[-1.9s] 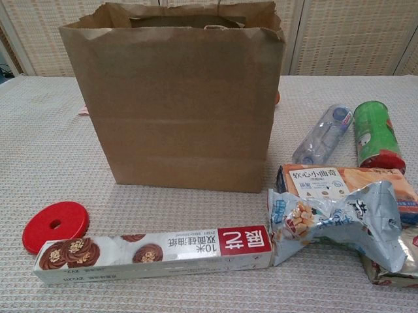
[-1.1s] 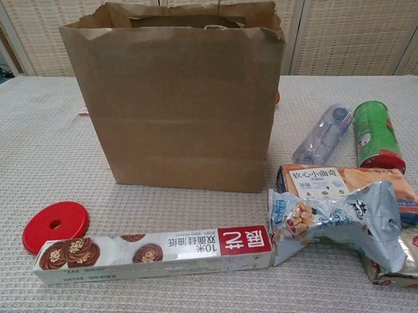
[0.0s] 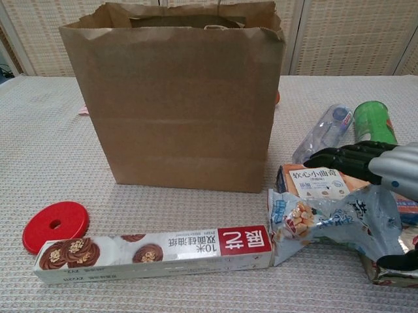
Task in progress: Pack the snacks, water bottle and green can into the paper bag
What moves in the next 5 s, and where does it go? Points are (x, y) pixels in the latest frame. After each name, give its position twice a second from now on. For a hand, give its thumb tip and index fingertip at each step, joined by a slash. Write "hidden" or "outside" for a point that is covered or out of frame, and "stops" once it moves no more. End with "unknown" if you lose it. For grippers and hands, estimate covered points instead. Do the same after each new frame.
light blue snack bag: (337, 225) (337, 228) (349, 234) (346, 199) (360, 75) hidden (221, 4) (204, 22) hidden hidden hidden
right robot hand: (377, 262)/(304, 164) (348, 273)/(289, 204) (327, 227)/(305, 206) (327, 188)/(308, 171) outside outside outside (188, 12)/(170, 0) outside (388, 121)/(354, 49) (417, 221)/(355, 143)

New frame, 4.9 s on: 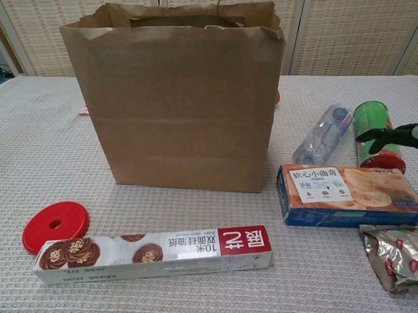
orange and blue cookie box: (350, 196) (350, 196) (350, 196) (350, 196) (350, 196) (350, 197) (355, 171) (378, 55) hidden (186, 0) (181, 2)
gold and red foil snack bag: (401, 258) (401, 258) (401, 258) (401, 258) (401, 259) (401, 259) (405, 274) (406, 277) stops
right robot hand: (417, 218)/(356, 140) (411, 231)/(353, 156) (393, 222)/(342, 151) (372, 228)/(323, 157) (363, 230)/(315, 161) (351, 229)/(306, 163) (346, 194)/(317, 131) (359, 63)/(342, 41) outside outside (157, 15)/(153, 0)

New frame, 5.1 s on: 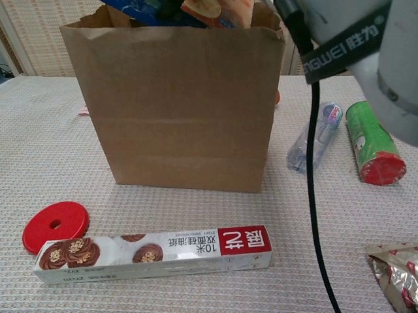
clear water bottle: (315, 138) (315, 138) (315, 138) (315, 138) (315, 138) (315, 138) (315, 138) (315, 138) (317, 144) (315, 93) hidden
green can with red lid: (375, 143) (375, 143) (375, 143) (375, 143) (375, 143) (375, 143) (375, 143) (375, 143) (388, 145) (380, 144) (379, 144)
right robot hand: (157, 15)/(153, 0) outside outside (351, 50)/(319, 10) (354, 119)/(311, 56) (348, 146)/(301, 92) (336, 162)/(290, 115) (326, 170)/(282, 126) (319, 167)/(297, 141) (318, 119)/(299, 88) outside

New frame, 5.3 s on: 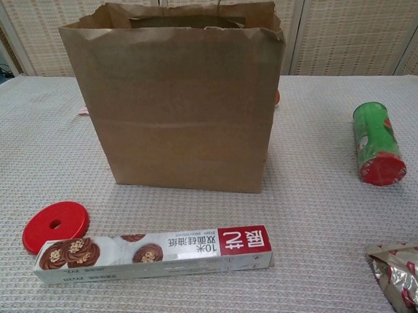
clear water bottle: hidden hidden hidden (220, 3) (214, 16) (199, 42) (183, 52) (156, 70) (144, 78) stops
right robot hand: outside outside outside outside (212, 3)/(180, 0) (199, 26)/(131, 17) outside (387, 10)/(366, 0) (405, 79)/(366, 49) (417, 137)/(375, 99) (417, 153)/(370, 124)

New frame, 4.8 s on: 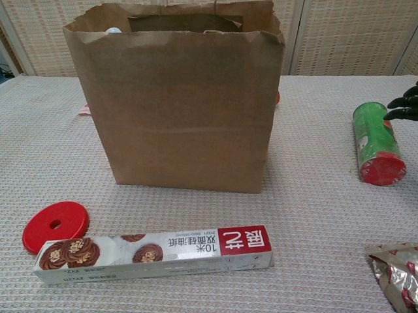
green can with red lid: (378, 143) (378, 143) (378, 143) (376, 144) (368, 135) (368, 96) hidden hidden hidden (182, 2) (210, 10)
right robot hand: (417, 150)/(383, 118) (417, 156)/(349, 132) (417, 163)/(345, 138) (406, 169)/(335, 145) (388, 162)/(335, 142) (387, 125)/(338, 102) outside outside outside outside (197, 6)/(202, 0)

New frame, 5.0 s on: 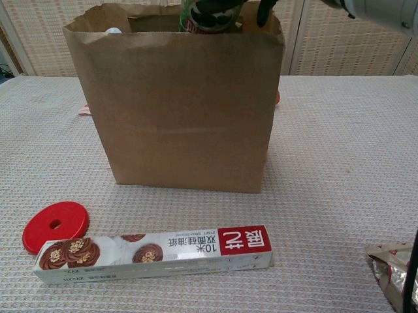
clear water bottle: (144, 78) (148, 92) stops
green can with red lid: (210, 10) (206, 75) stops
gold and red foil snack bag: (406, 277) (406, 277) (406, 277) (406, 277) (406, 277) (406, 277) (406, 277) (406, 277) (407, 278) (416, 276) (414, 233)
right robot hand: (197, 6)/(202, 0) (219, 1)/(189, 0) outside (396, 82)/(357, 28) (417, 239)/(325, 151) (417, 290)/(340, 209) (417, 303)/(350, 230) (417, 311)/(351, 240) (417, 309)/(360, 250) (417, 290)/(390, 263) (417, 245)/(391, 218)

